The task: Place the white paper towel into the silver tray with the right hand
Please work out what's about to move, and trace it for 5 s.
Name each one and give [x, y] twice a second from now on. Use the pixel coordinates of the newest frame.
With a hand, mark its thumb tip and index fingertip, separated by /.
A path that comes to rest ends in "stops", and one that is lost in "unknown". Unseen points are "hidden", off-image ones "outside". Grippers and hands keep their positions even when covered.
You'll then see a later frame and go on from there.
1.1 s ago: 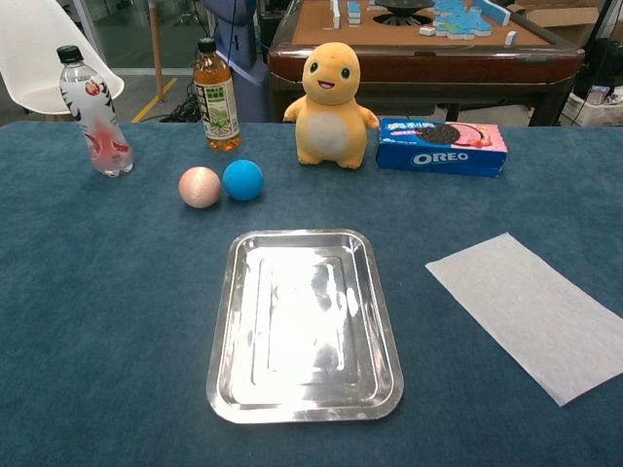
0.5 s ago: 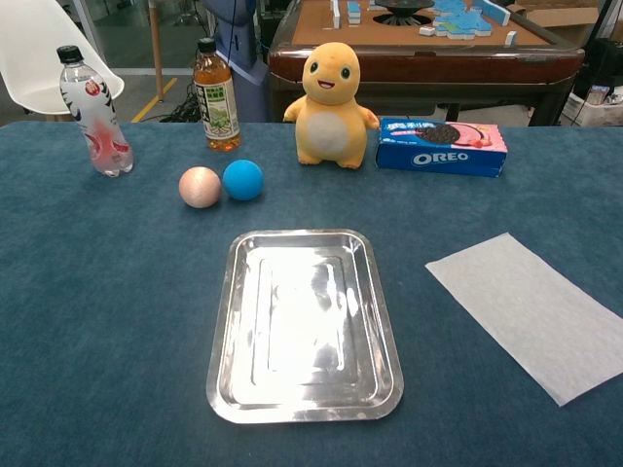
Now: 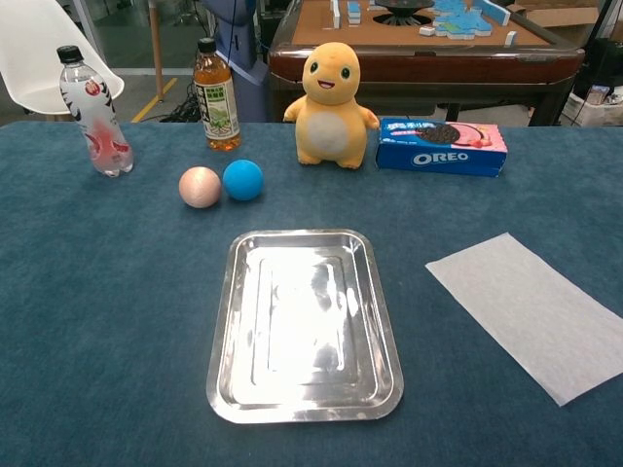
white paper towel: [538, 312] [538, 312] [538, 312] [538, 312] [537, 310] [527, 298] [526, 291] [517, 270] [472, 236] [387, 221] [303, 229]
silver robot hand: outside [621, 366]/[612, 261] [620, 387]/[576, 290] [604, 401]/[563, 330] [575, 403]/[543, 343] [556, 372]/[552, 348] [550, 339]/[556, 333] [530, 281]/[538, 275] [457, 219]/[463, 213] [363, 202]/[371, 196] [286, 216]/[295, 208]

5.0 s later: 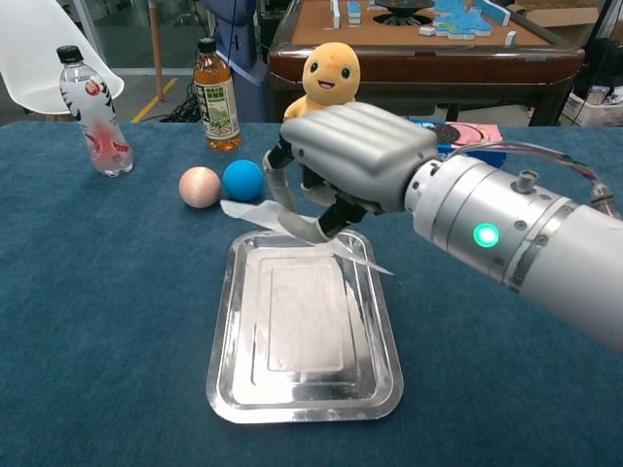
white paper towel: [297, 230] [277, 256] [284, 264] [310, 275] [315, 303] [311, 314] [307, 326] stops
silver robot hand: [281, 217]/[290, 209] [258, 257]/[268, 250] [272, 268]/[283, 260] [283, 273]/[295, 268] [274, 299]/[285, 294] [282, 317]/[284, 291] [294, 337]/[270, 255] [317, 317]/[303, 254] [449, 255]/[445, 207] [621, 233]/[619, 178] outside

